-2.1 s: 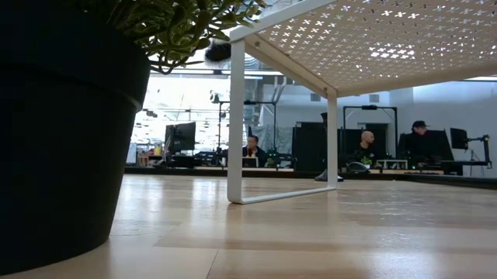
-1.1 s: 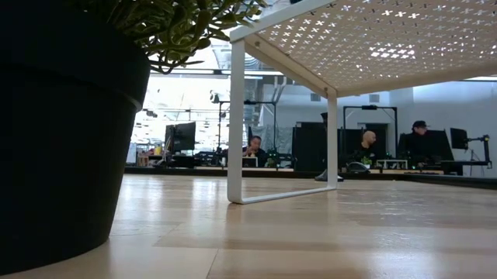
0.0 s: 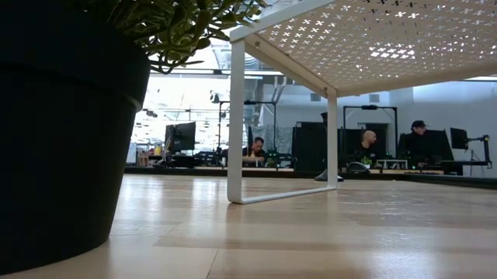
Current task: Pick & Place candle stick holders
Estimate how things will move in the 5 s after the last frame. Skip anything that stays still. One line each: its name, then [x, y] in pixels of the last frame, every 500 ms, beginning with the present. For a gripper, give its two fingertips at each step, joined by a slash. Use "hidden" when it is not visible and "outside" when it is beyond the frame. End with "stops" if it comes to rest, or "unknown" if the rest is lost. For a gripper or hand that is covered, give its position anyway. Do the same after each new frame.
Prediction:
black candlestick holder: [384, 2] [398, 2] [408, 5] [409, 3] [410, 3] [413, 5] stops

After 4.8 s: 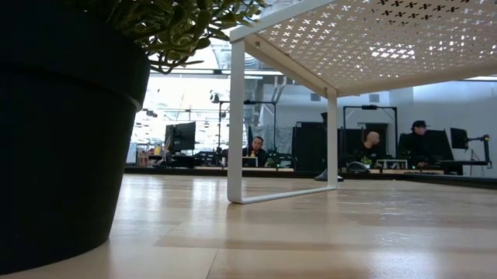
right gripper: outside outside outside outside outside outside [362, 110]/[353, 102] [351, 133]/[342, 128] [343, 140]/[335, 136] [335, 146]/[328, 143] [332, 148]/[326, 146]

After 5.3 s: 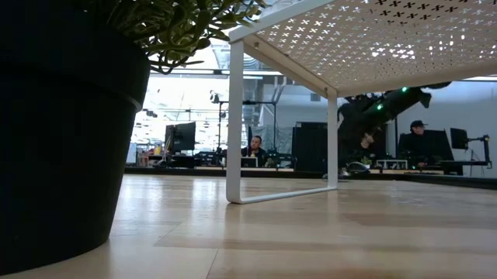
black candlestick holder: [335, 147] hidden hidden hidden [283, 4] [294, 8] [306, 14] [312, 20] [312, 25] stops

